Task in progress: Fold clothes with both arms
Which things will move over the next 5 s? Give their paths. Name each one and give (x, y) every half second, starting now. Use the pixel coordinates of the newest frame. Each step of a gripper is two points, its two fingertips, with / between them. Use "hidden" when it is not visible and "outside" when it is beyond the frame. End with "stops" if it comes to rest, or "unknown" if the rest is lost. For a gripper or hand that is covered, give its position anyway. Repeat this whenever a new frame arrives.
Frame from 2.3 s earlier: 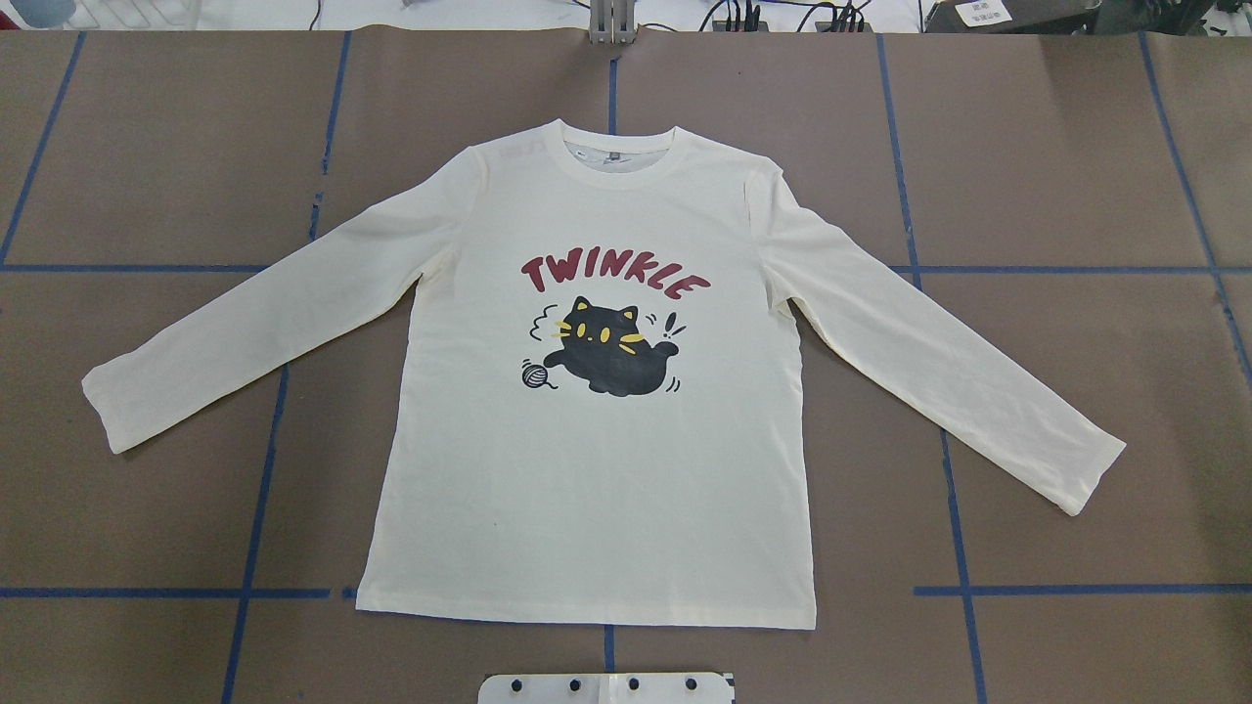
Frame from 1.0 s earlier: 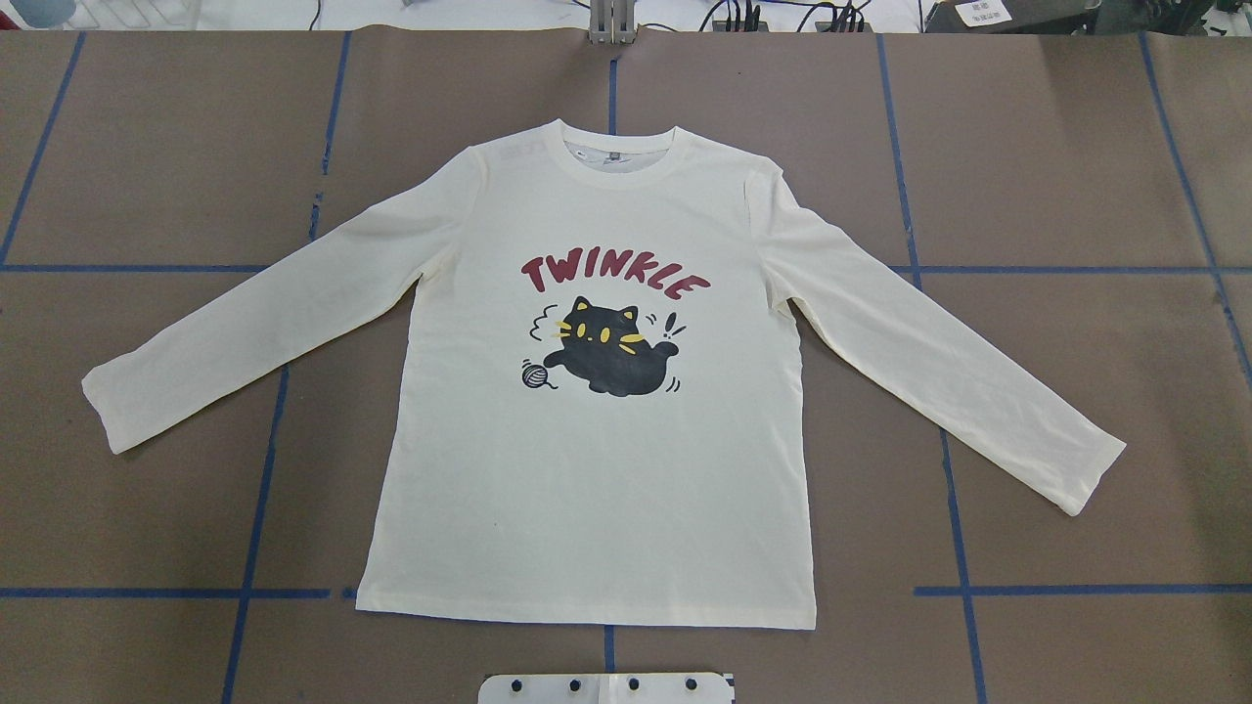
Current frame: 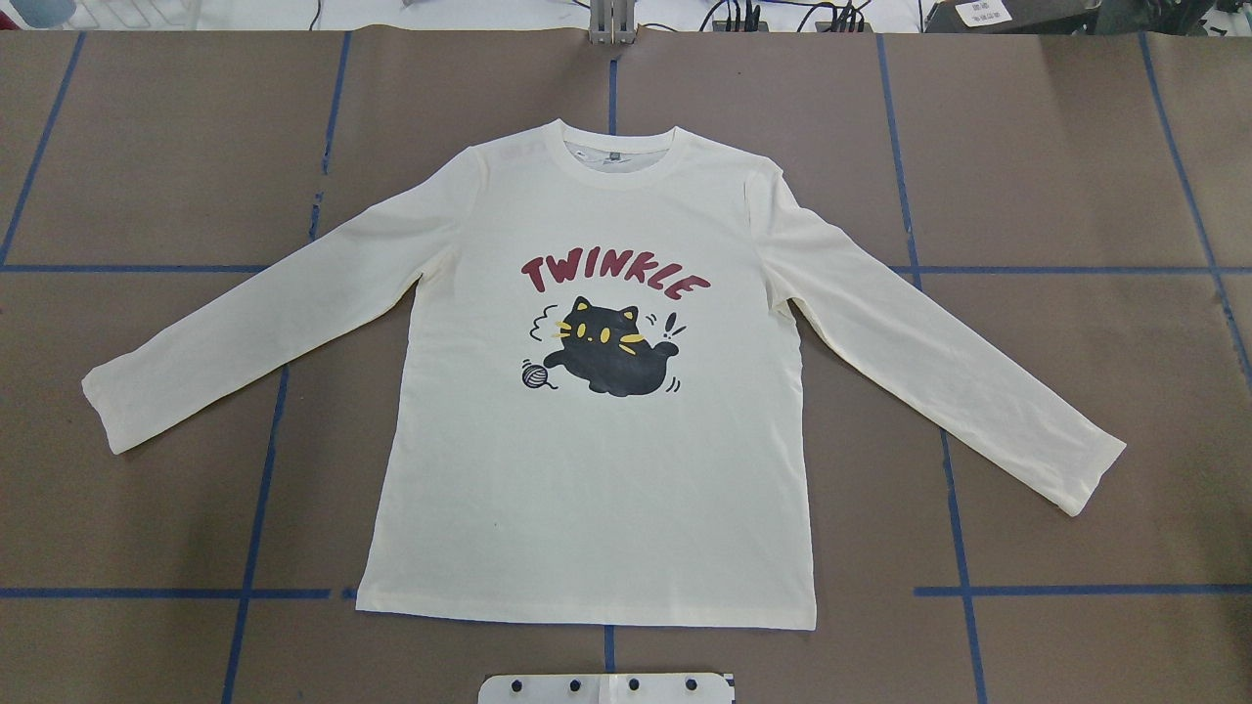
white long-sleeved cat shirt: (603, 381) (603, 381) (603, 381) (603, 381) (603, 381) (603, 381) (603, 381) (598, 379) (590, 378) (572, 379) (561, 380)
robot's right gripper: outside (1122, 409)/(1184, 418) (1101, 433)/(1151, 439) (1101, 438)/(1145, 442) (1094, 438)/(1131, 442) (1091, 437)/(1118, 440) (1098, 435)/(1099, 435) (1067, 400)/(1068, 400) (969, 278)/(969, 278) (814, 157)/(815, 157) (604, 128)/(605, 129)

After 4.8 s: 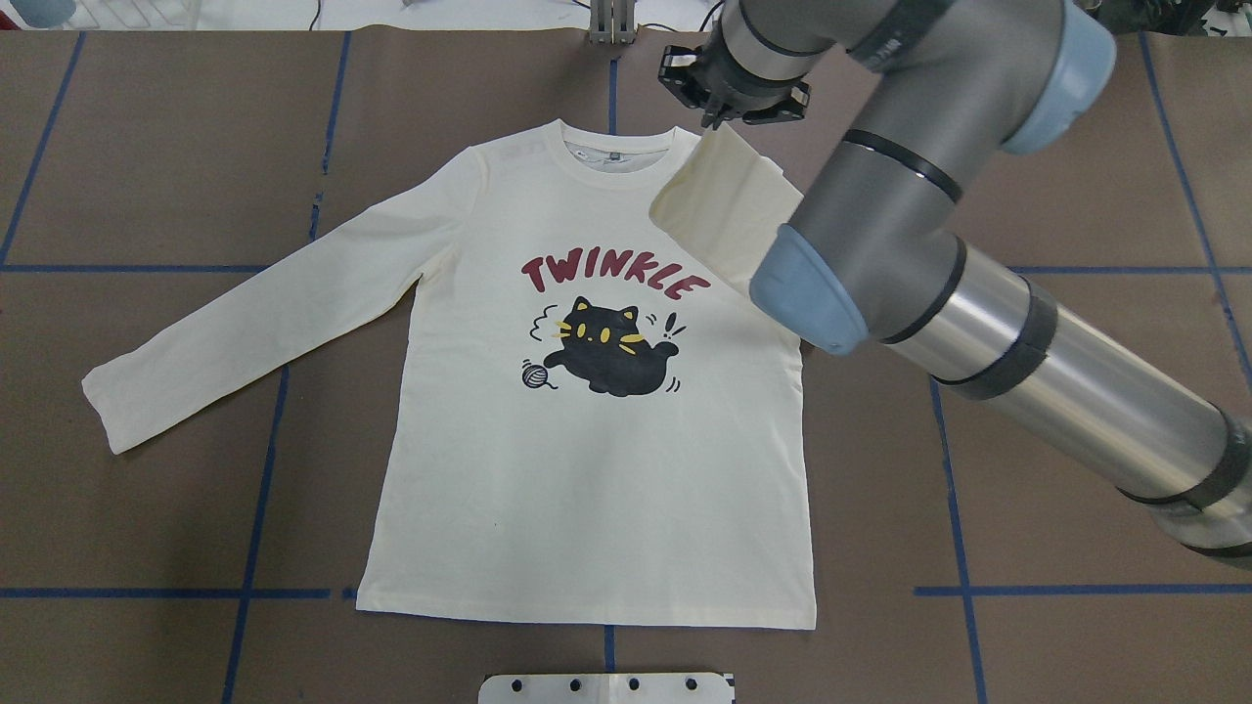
robot's left gripper: outside outside outside outside outside outside/(23, 232) (27, 309)/(78, 355) (41, 380)/(93, 427) (72, 412)/(111, 452) (92, 424)/(127, 461) (98, 423)/(123, 449)
robot's right gripper: (700, 121)/(701, 121) (525, 179)/(526, 179) (442, 188)/(458, 195) (409, 153)/(478, 184) (531, 125)/(607, 149) (739, 115)/(817, 123) (988, 176)/(1065, 168) (1198, 232)/outside outside outside outside

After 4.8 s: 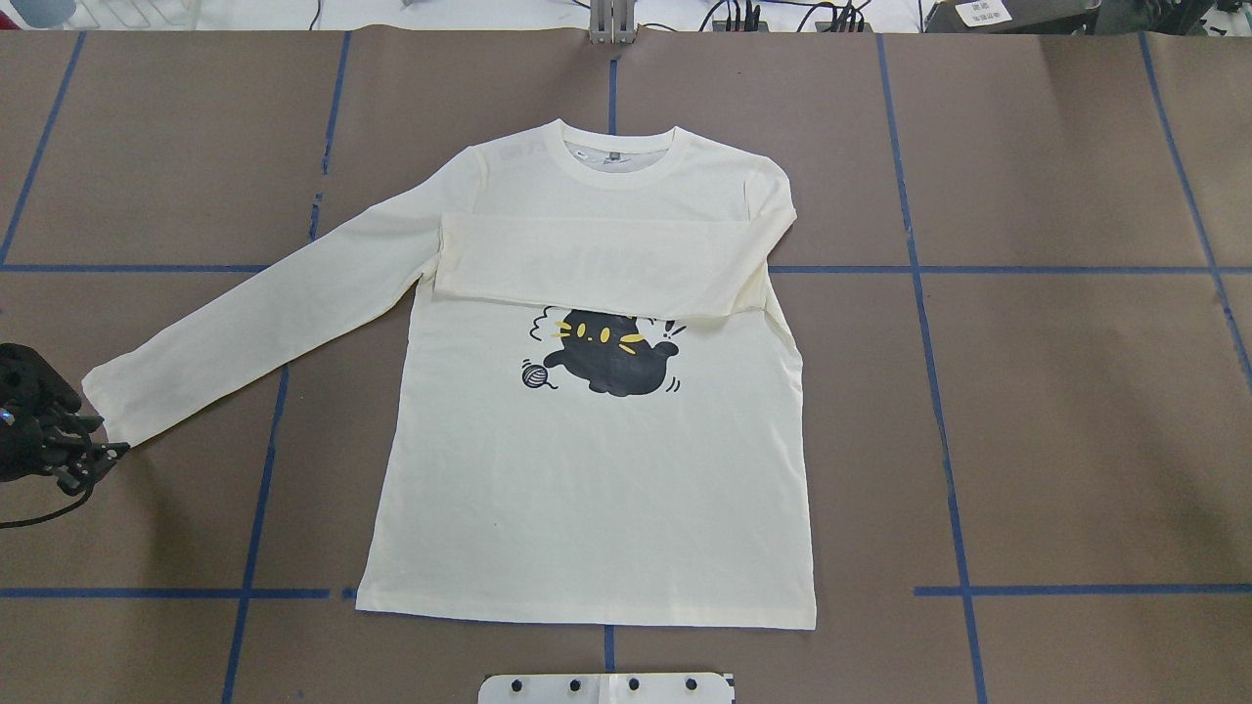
white long-sleeved cat shirt: (558, 383) (558, 383) (558, 383) (558, 383) (562, 383) (572, 381) (584, 382) (594, 384) stops
robot's left gripper: (95, 423)/(125, 454) (98, 422)/(124, 449) (101, 426)/(127, 453) (116, 439)/(117, 440) (133, 402)/(134, 403) (204, 281)/(205, 282) (349, 179)/(349, 180) (552, 155)/(552, 155) (678, 237)/(678, 237) (708, 265)/(709, 266) (746, 272)/(765, 279)

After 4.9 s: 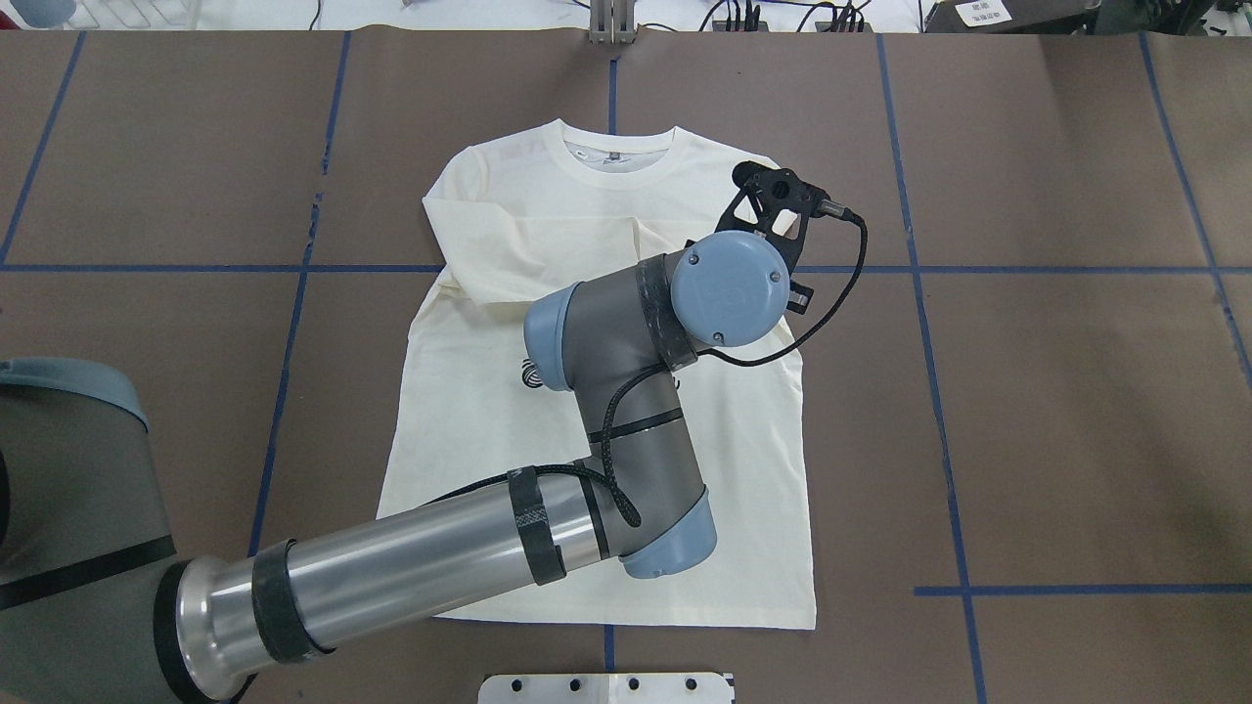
robot's left gripper: (743, 269)/(752, 273) (728, 273)/(795, 299) (584, 224)/(647, 261) (393, 162)/(447, 210) (296, 142)/(345, 197) stops
robot's right gripper: outside outside (1142, 229)/(1210, 204) (918, 235)/(993, 215) (759, 276)/(833, 258) (681, 294)/(727, 281) (635, 306)/(677, 295) (632, 310)/(668, 299) (643, 314)/(672, 304) (657, 298)/(661, 297) (699, 254)/(700, 254)

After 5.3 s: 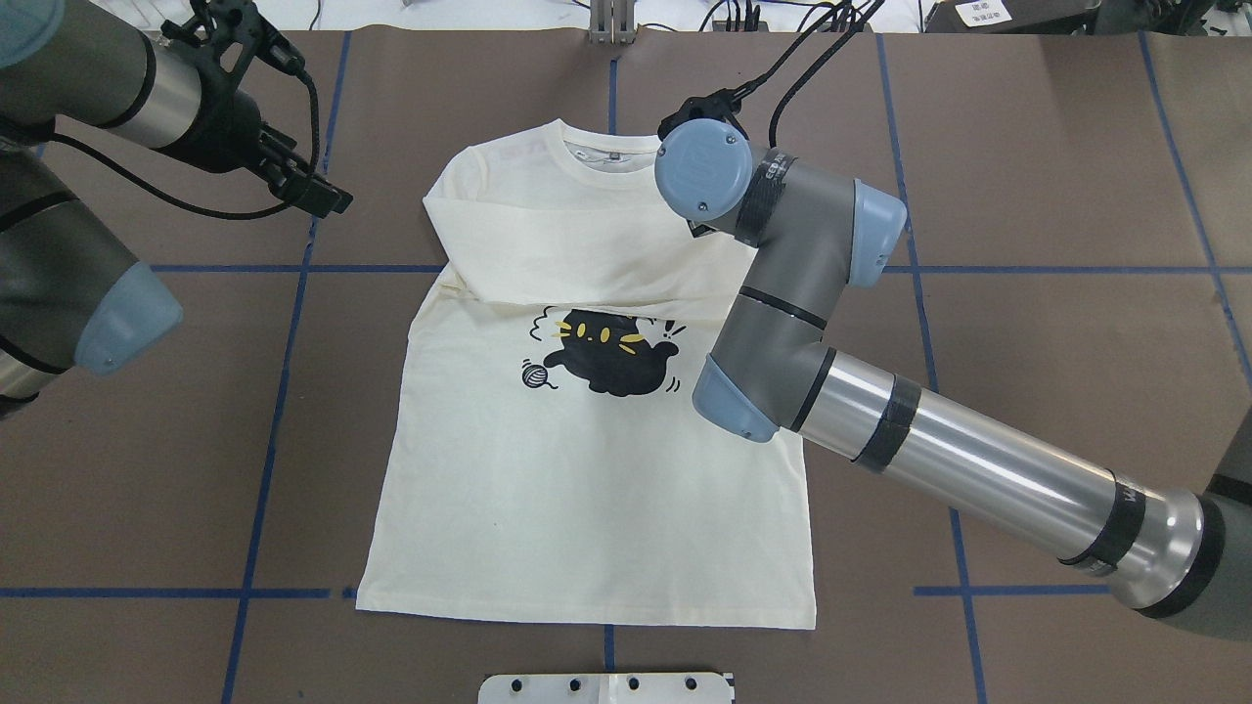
robot's left gripper: (294, 151)/(345, 203) (295, 151)/(347, 201) (299, 160)/(358, 201) (298, 234)/(365, 265) (342, 403)/(416, 416) (344, 553)/(406, 551) (347, 584)/(394, 579) (346, 585)/(391, 581) (351, 587)/(392, 583) (357, 591)/(391, 588) (364, 603)/(388, 601)
robot's right gripper: (746, 215)/(747, 215) (746, 203)/(763, 195) (705, 213)/(773, 201) (730, 316)/(805, 329) (764, 492)/(842, 520) (781, 557)/(855, 588) (784, 561)/(858, 592) stops

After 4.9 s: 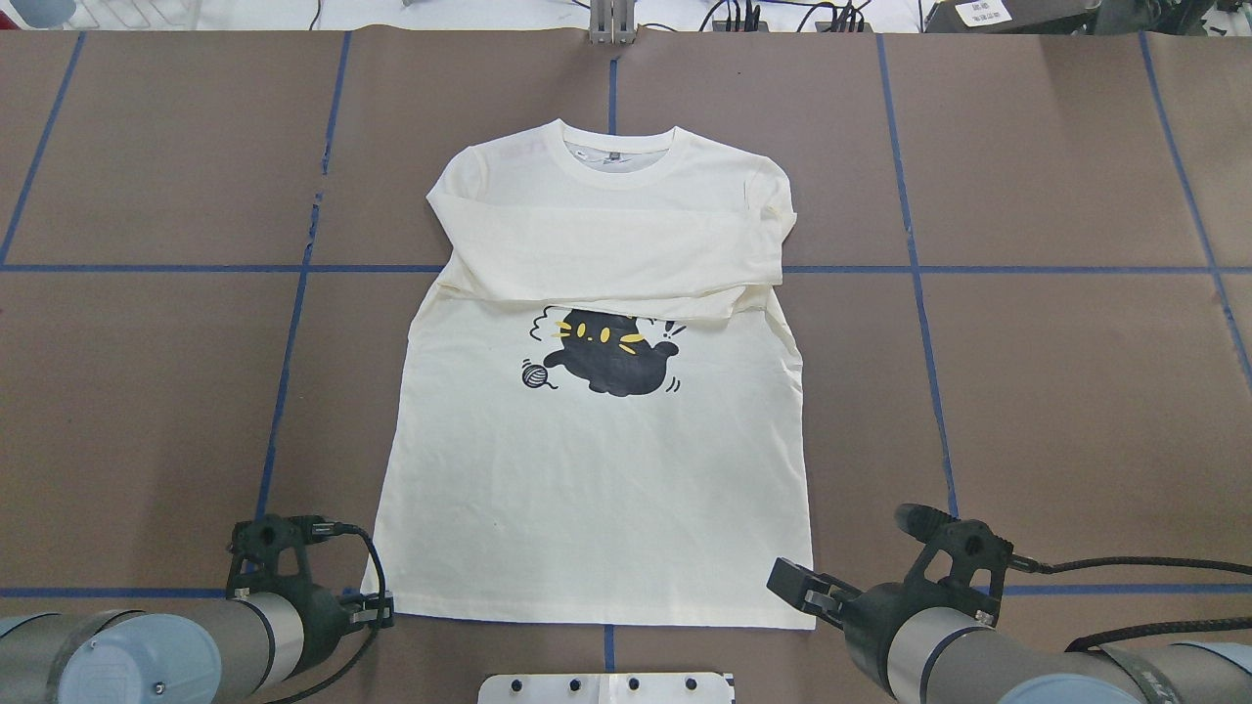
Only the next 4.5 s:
white long-sleeved cat shirt: (603, 389) (603, 389) (603, 389) (605, 388) (606, 387) (606, 387) (608, 387) (612, 425) (611, 498) (612, 430)
robot's left gripper: (363, 600)/(388, 598) (377, 606)/(380, 606) (386, 606)/(387, 606) (398, 605)/(400, 605) (399, 604)/(401, 604) (399, 605)/(401, 605) (401, 605)/(403, 605) (395, 621)/(398, 621) (326, 670)/(328, 670) (359, 508)/(361, 509)
robot's right gripper: (781, 570)/(857, 601) (781, 571)/(857, 602) (785, 581)/(848, 612) (797, 601)/(842, 625) (789, 614)/(831, 634) (794, 616)/(813, 626) (809, 616)/(809, 616) (840, 621)/(841, 621) (912, 659)/(913, 660) (901, 533)/(901, 533)

